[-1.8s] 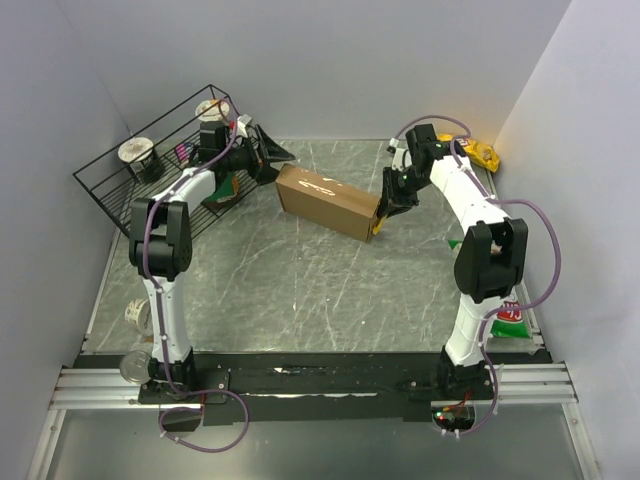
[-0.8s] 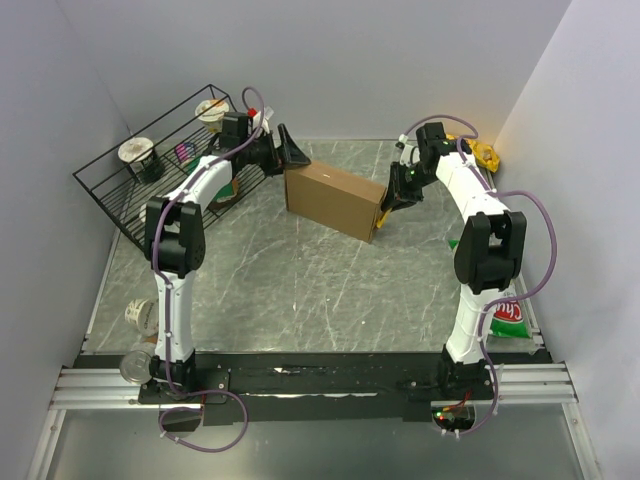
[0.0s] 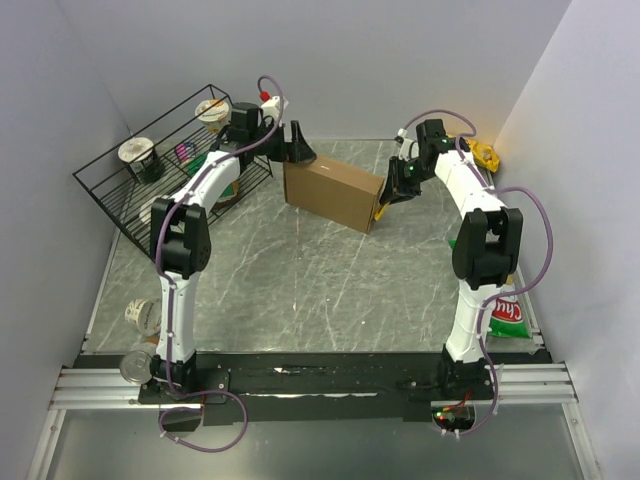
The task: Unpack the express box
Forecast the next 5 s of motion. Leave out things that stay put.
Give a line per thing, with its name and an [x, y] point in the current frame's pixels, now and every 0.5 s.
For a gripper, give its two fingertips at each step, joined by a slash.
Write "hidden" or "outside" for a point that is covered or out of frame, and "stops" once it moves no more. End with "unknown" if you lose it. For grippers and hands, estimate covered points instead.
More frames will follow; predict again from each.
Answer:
brown cardboard box: [333, 193] [333, 190] [333, 190] [333, 190] [334, 189] [337, 187] [337, 185] [338, 183] stops
yellow utility knife: [386, 204] [386, 203] [389, 202] [391, 201] [393, 203] [396, 206] [401, 202] [408, 195] [415, 190] [421, 192] [425, 161]
robot's left gripper: [296, 154]/[316, 156] [297, 137]/[318, 142] [308, 137]/[318, 161] [339, 142]/[339, 174] [334, 156]/[331, 188] [337, 149]/[339, 179] [333, 155]/[340, 171] [333, 156]/[347, 181] [334, 144]/[341, 176] [328, 143]/[333, 173] [326, 150]/[333, 175]
robot's right gripper: [381, 202]/[384, 203] [381, 201]/[384, 202] [387, 200]/[390, 200] [387, 199]/[390, 200] [390, 200]/[393, 201] [394, 204]/[397, 205] [401, 198]/[404, 199] [414, 180]/[417, 180] [414, 187]/[418, 187] [423, 188]/[427, 189] [424, 180]/[428, 180]

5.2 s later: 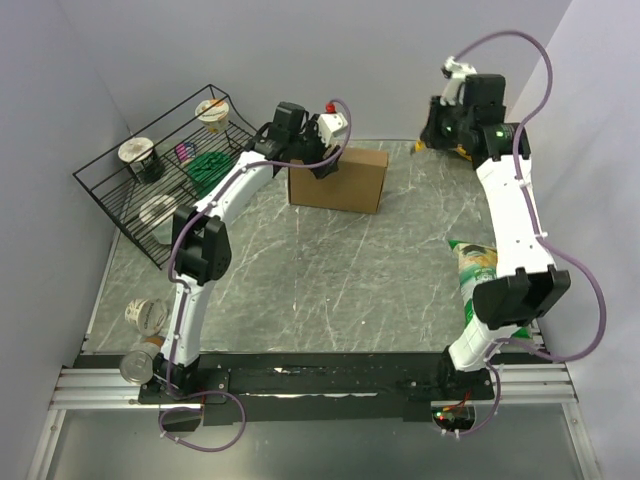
yellow utility knife: [427, 138] [411, 139] [399, 150] hidden hidden hidden hidden hidden hidden hidden hidden
robot's right gripper: [422, 136]/[426, 136] [409, 134]/[413, 134] [394, 140]/[399, 140] [392, 146]/[397, 146] [392, 142]/[397, 142] stops

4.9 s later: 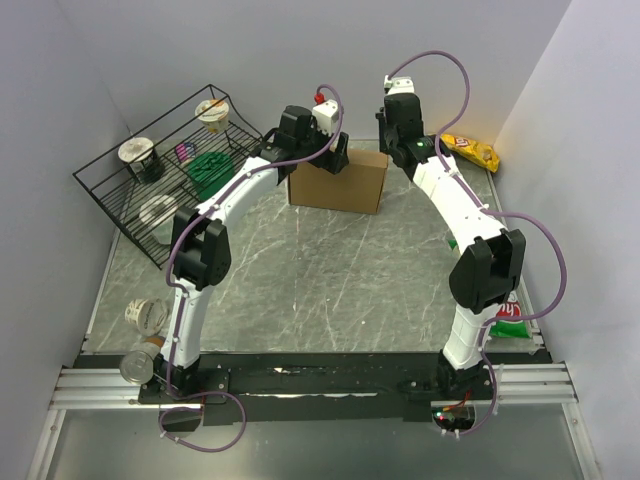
yellow utility knife: hidden hidden hidden hidden [389, 168] [393, 144] [395, 122] hidden [390, 252] [376, 262] [375, 275]
robot's left gripper: [325, 151]/[348, 163] [325, 151]/[348, 163] [325, 150]/[348, 162] [326, 149]/[349, 161] [328, 150]/[351, 162] [322, 161]/[345, 173] [323, 154]/[346, 165] [323, 156]/[343, 168] [323, 156]/[343, 169] [320, 167]/[334, 178] [308, 207]/[323, 213]
robot's right gripper: [390, 138]/[394, 138] [389, 142]/[393, 141] [387, 151]/[392, 151] [386, 163]/[390, 163] [386, 164]/[390, 164] [389, 151]/[393, 151] [415, 147]/[419, 146] [410, 215]/[413, 212] [388, 254]/[396, 229] [369, 191]/[387, 162] [360, 206]/[365, 176]

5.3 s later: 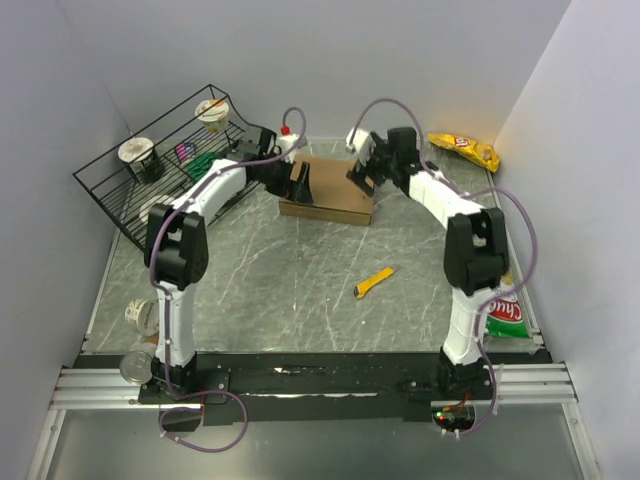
brown cardboard box: [328, 189] [331, 192] [347, 208] [346, 214] [343, 215] [318, 233] [298, 247] [300, 256] [304, 262] stops
robot's left gripper: [291, 194]/[312, 201] [277, 199]/[302, 203] [313, 234]/[332, 243] [278, 204]/[298, 216] [276, 183]/[299, 192] [256, 194]/[282, 204] [253, 225]/[276, 232] [248, 252]/[272, 255] [255, 265]/[275, 268] [259, 239]/[280, 246] [268, 249]/[292, 256]
robot's right gripper: [356, 183]/[370, 159] [355, 181]/[374, 165] [344, 205]/[355, 185] [337, 209]/[344, 190] [366, 164]/[387, 157] [322, 213]/[332, 205] [344, 188]/[367, 184] [327, 251]/[349, 251] [314, 228]/[335, 228] [348, 248]/[373, 247] [348, 258]/[371, 258]

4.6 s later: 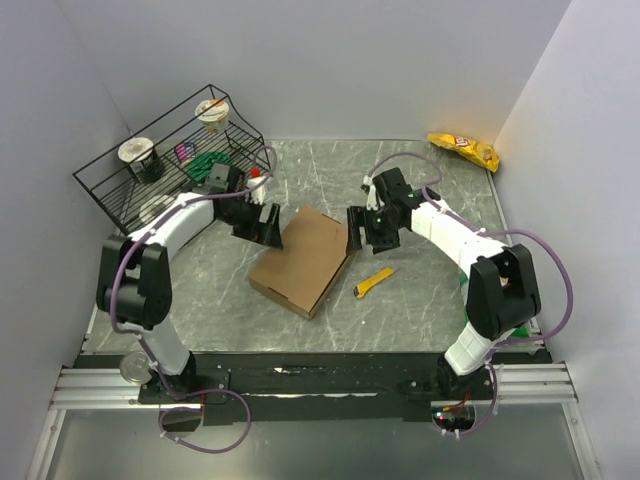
brown cardboard box: [304, 262] [304, 262] [304, 262] [305, 262] [309, 265] [309, 265] [309, 265] [309, 265] [311, 260] [356, 215] [409, 178]
yellow utility knife: [374, 282] [374, 282] [374, 282] [374, 282] [388, 292] stops
robot's left gripper: [261, 241]/[283, 247] [267, 249]/[291, 256] [268, 250]/[292, 257] [268, 251]/[293, 257] [269, 251]/[293, 257] [269, 250]/[294, 257] [270, 250]/[294, 257] [272, 251]/[295, 258] [273, 248]/[297, 255] [283, 201]/[307, 211] [304, 214]/[325, 219]
robot's right gripper: [348, 252]/[373, 251] [347, 258]/[371, 258] [346, 261]/[369, 261] [347, 263]/[370, 264] [364, 283]/[387, 284] [366, 249]/[388, 246] [365, 262]/[375, 263] [358, 272]/[368, 276] [363, 263]/[363, 263] [398, 218]/[398, 218] [417, 175]/[417, 175]

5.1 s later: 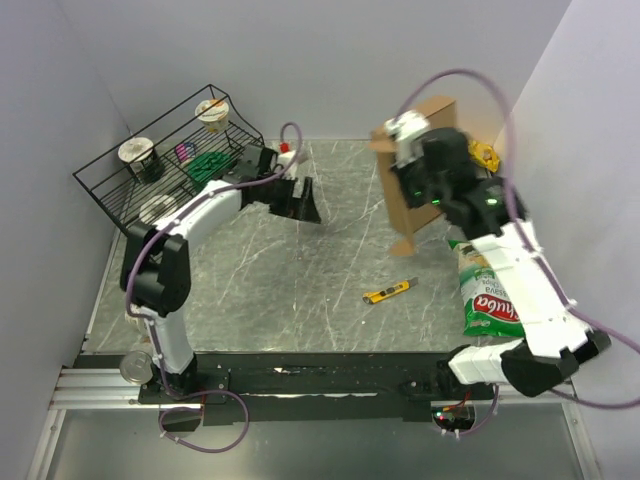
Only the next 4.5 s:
brown cardboard box: [417, 172] [353, 208] [331, 221] [329, 220] [327, 225] [328, 231] [337, 235] [335, 230] [333, 226] [332, 223]
plastic-wrapped item: hidden hidden [334, 227] [334, 227] [333, 232] [334, 238] [341, 240] hidden hidden hidden
robot's left gripper: [298, 215]/[319, 220] [256, 234]/[279, 233] [246, 230]/[271, 234] [250, 170]/[273, 201] [280, 173]/[299, 205] [302, 198]/[306, 217] [306, 225]/[306, 225] [307, 209]/[307, 209] [304, 200]/[304, 200] [301, 196]/[301, 196]
robot's right gripper: [403, 184]/[403, 184] [327, 221]/[327, 221] [315, 206]/[315, 206] [315, 201]/[315, 201] [310, 210]/[310, 210] [313, 216]/[313, 216] [325, 218]/[331, 210] [344, 243]/[346, 230] [342, 244]/[342, 234] [342, 251]/[339, 231]

